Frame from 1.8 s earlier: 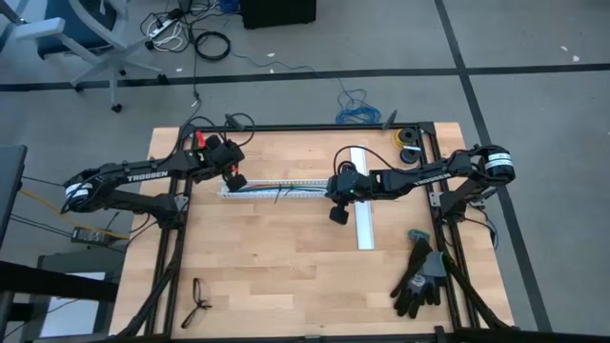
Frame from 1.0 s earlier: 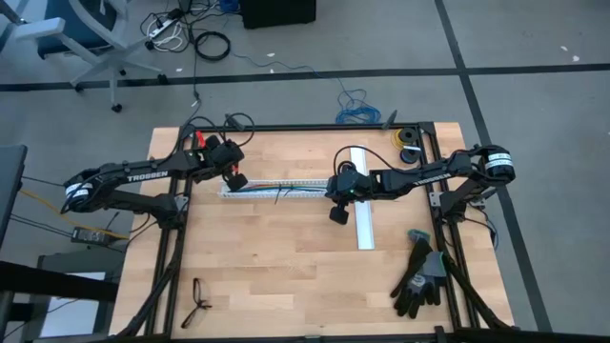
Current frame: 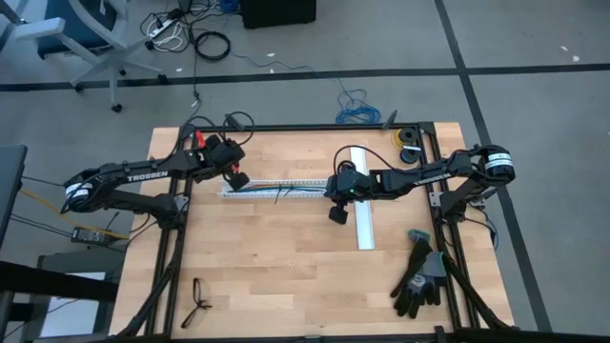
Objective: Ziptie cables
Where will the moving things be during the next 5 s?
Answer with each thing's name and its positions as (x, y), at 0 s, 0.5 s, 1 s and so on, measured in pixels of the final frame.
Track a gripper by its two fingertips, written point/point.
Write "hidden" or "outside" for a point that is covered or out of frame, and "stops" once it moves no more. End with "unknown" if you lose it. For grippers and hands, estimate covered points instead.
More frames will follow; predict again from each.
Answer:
white slotted cable duct with wires: (276, 189) (276, 189) (276, 189) (276, 189) (277, 189) (277, 190) (278, 195) (285, 197) (295, 197) stops
robot's left gripper: (236, 159)/(237, 159) (242, 153)/(243, 154) (248, 155)/(248, 156) (249, 165)/(250, 166) (240, 174)/(240, 175) (233, 189)/(233, 189) (241, 209)/(241, 209) (271, 227)/(271, 227) (302, 230)/(302, 230) (279, 205)/(279, 205) (281, 167)/(281, 167)
robot's right gripper: (323, 195)/(323, 194) (322, 194)/(322, 194) (320, 193)/(320, 193) (317, 212)/(317, 212) (313, 214)/(313, 214) (318, 195)/(318, 195) (318, 177)/(318, 177) (310, 175)/(310, 175) (313, 185)/(313, 185) (327, 191)/(327, 191) (315, 208)/(315, 208)

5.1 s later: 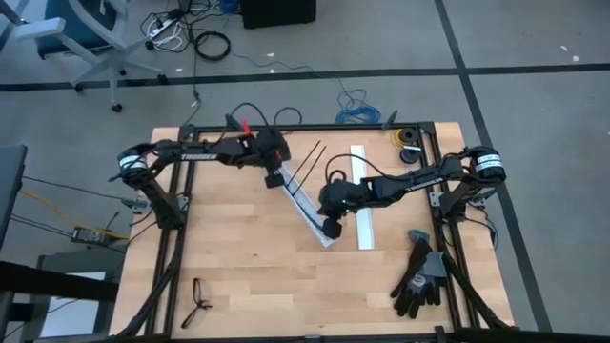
white slotted cable duct with wires: (299, 198) (293, 198) (287, 198) stops
robot's left gripper: (282, 161)/(282, 161) (284, 163)/(284, 163) (255, 180)/(255, 180) (252, 173)/(252, 173) (267, 194)/(267, 194) (292, 202)/(292, 202) (304, 200)/(304, 200) (305, 198)/(305, 201) (307, 196)/(308, 200) (304, 184)/(306, 188) (304, 184)/(306, 188)
robot's right gripper: (316, 212)/(316, 212) (320, 219)/(320, 219) (322, 204)/(322, 204) (331, 196)/(331, 196) (366, 207)/(366, 207) (373, 217)/(373, 217) (370, 214)/(370, 214) (368, 205)/(368, 204) (365, 189)/(370, 186) (363, 190)/(369, 188) (363, 187)/(363, 187)

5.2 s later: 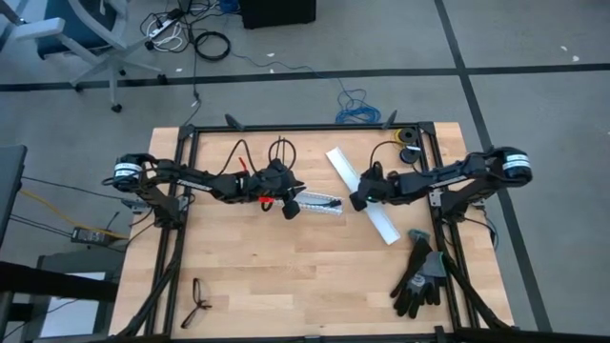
white duct cover strip: (363, 195) (362, 200) (361, 211) (354, 215) (350, 213) (348, 212) (348, 213) (352, 209) (350, 213) (346, 219) (345, 223)
robot's left gripper: (304, 183)/(305, 187) (302, 179)/(304, 183) (300, 180)/(302, 184) (302, 182)/(305, 187) (300, 177)/(304, 181) (301, 178)/(304, 182) (303, 182)/(303, 183) (303, 186)/(303, 186) (294, 199)/(294, 199) (292, 201)/(292, 201) (288, 208)/(288, 208)
robot's right gripper: (364, 187)/(364, 187) (363, 191)/(363, 191) (361, 202)/(361, 202) (354, 208)/(354, 208) (349, 210)/(349, 210) (347, 206)/(347, 206) (347, 206)/(347, 205) (347, 206)/(349, 202) (360, 211)/(362, 207) (363, 213)/(366, 210) (363, 216)/(365, 212)

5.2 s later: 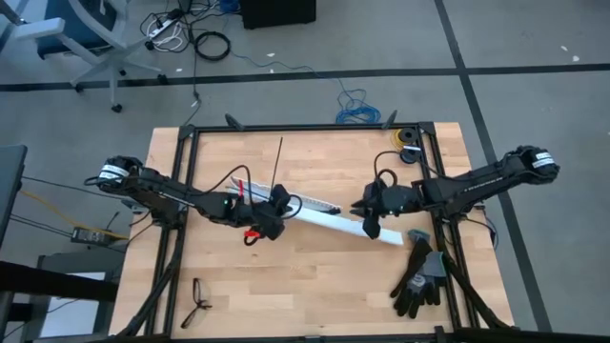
white duct cover strip: (344, 224) (356, 222) (369, 217) (377, 212) stops
robot's left gripper: (290, 209)/(290, 209) (298, 204)/(298, 204) (318, 193)/(318, 193) (327, 187)/(327, 187) (327, 187)/(327, 187) (327, 187)/(327, 187) (328, 187)/(327, 188) (329, 182)/(326, 185) (321, 176)/(318, 180) (308, 169)/(307, 175) (303, 192)/(303, 198)
robot's right gripper: (351, 212)/(352, 208) (329, 208)/(330, 197) (328, 197)/(330, 186) (331, 197)/(334, 185) (331, 198)/(334, 186) (332, 199)/(334, 187) (333, 199)/(335, 188) (333, 201)/(335, 189) (334, 203)/(336, 191) stops

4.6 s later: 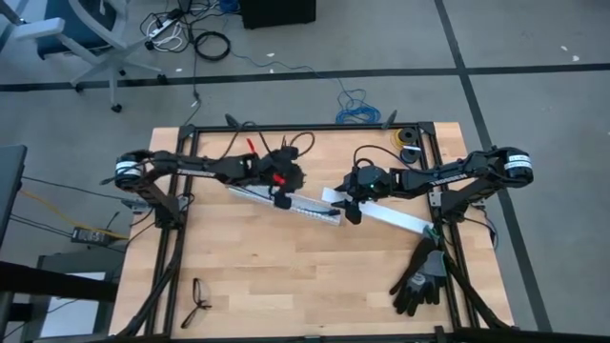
white slotted cable duct with wires: (285, 203) (285, 203) (285, 203) (285, 203) (285, 203) (284, 204) (276, 200) (264, 194) (255, 195) (245, 199) (247, 200)
robot's left gripper: (306, 173)/(305, 180) (302, 192)/(302, 199) (306, 186)/(305, 203) (313, 197)/(312, 214) (322, 201)/(320, 219) (329, 205)/(325, 221) (324, 203)/(322, 217) (306, 196)/(304, 209) (299, 192)/(297, 205) (289, 191)/(290, 204) (292, 190)/(293, 206)

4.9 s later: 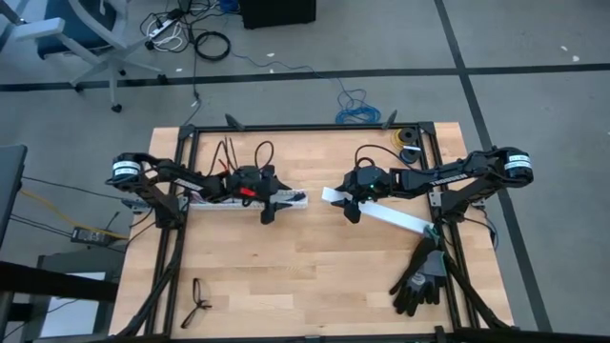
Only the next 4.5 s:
white duct cover strip: (377, 212) (377, 212) (377, 212) (371, 210) (366, 209) (361, 206) stops
robot's left gripper: (292, 190)/(292, 205) (296, 189)/(296, 206) (304, 193)/(304, 209) (303, 194)/(303, 209) (303, 197)/(303, 209) (303, 197)/(303, 210) (303, 197)/(303, 209) (303, 196)/(303, 210) (303, 195)/(303, 210) (298, 199)/(297, 214)
robot's right gripper: (335, 205)/(337, 194) (335, 205)/(337, 194) (334, 205)/(337, 194) (334, 207)/(337, 195) (328, 216)/(328, 203) (317, 211)/(317, 197) stops

